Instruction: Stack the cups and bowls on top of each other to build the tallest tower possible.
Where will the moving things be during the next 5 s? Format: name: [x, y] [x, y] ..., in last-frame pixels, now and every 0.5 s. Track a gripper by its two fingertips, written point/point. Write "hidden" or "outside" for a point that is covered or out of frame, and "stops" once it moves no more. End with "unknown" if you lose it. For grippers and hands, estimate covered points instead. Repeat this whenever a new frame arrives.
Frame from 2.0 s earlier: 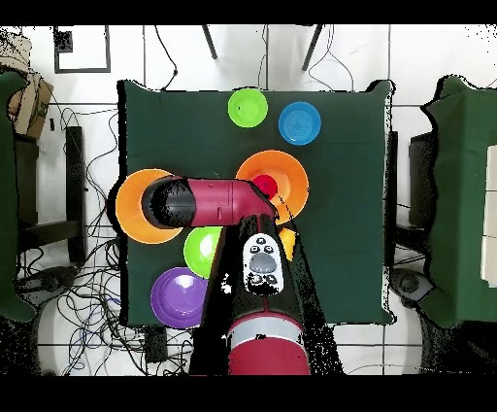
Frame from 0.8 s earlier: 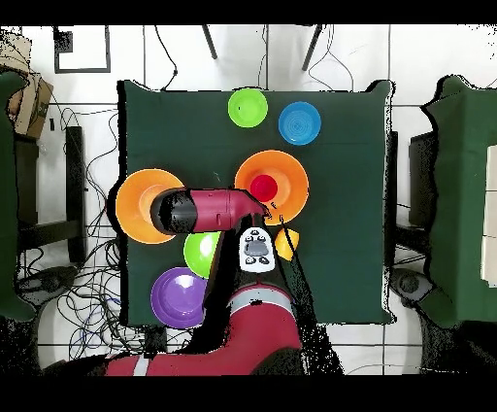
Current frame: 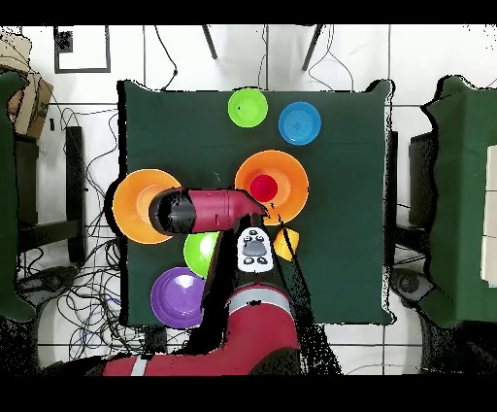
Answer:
large orange bowl: [150, 207] [150, 207] [150, 207] [150, 207] [150, 207] [150, 206] [151, 200] [151, 197] [156, 190] [162, 191] [174, 185]
gripper: [191, 195]/[205, 199] [190, 194]/[204, 198] [185, 193]/[199, 197] [179, 197]/[194, 200] [179, 196]/[194, 200] [183, 204]/[192, 206] [184, 200]/[187, 201] [184, 198]/[186, 199] [188, 190]/[188, 190] [194, 193]/[194, 193] [208, 188]/[208, 188]

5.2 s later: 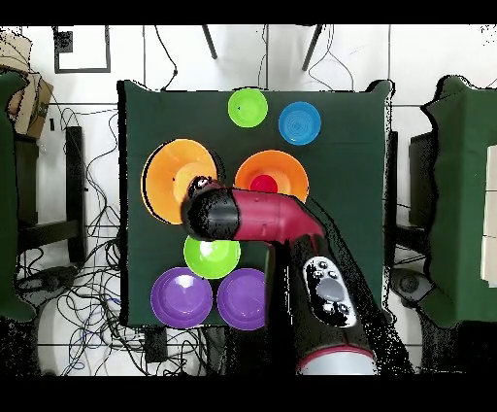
large orange bowl: [179, 182] [215, 190] [230, 221] [247, 239] [259, 232] [254, 230] [245, 232] [243, 221] [243, 211] [245, 204] [248, 200]
gripper: [216, 187]/[216, 187] [246, 205]/[246, 205] [263, 234]/[263, 234] [279, 250]/[279, 250] [293, 243]/[293, 243] [291, 237]/[291, 237] [281, 239]/[281, 239] [277, 228]/[277, 228] [278, 217]/[278, 217] [280, 210]/[280, 210] [281, 206]/[281, 206]

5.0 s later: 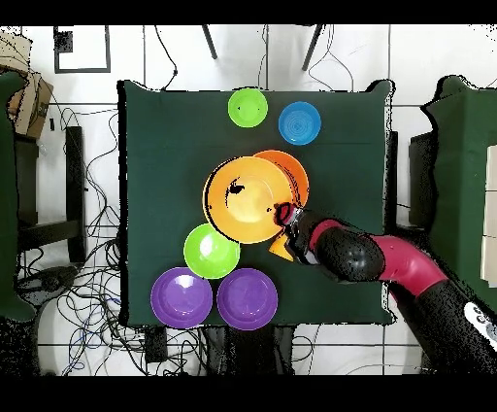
large orange bowl: [248, 200] [252, 199] [257, 196] [259, 196] [260, 191] [263, 185] [265, 184] stops
gripper: [281, 206]/[281, 206] [284, 204]/[284, 204] [290, 201]/[290, 201] [292, 201]/[292, 201] [293, 195]/[293, 195] [295, 190]/[295, 190] [298, 189]/[298, 189] [299, 186]/[299, 186] [297, 184]/[297, 184] [299, 182]/[300, 182] [296, 179]/[307, 183]

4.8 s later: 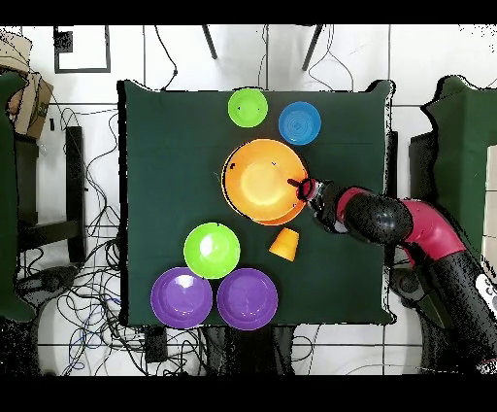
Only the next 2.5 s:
gripper: [295, 180]/[307, 184] [296, 179]/[307, 183] [298, 178]/[310, 182] [317, 172]/[330, 177] [327, 170]/[340, 175] [326, 161]/[340, 165]

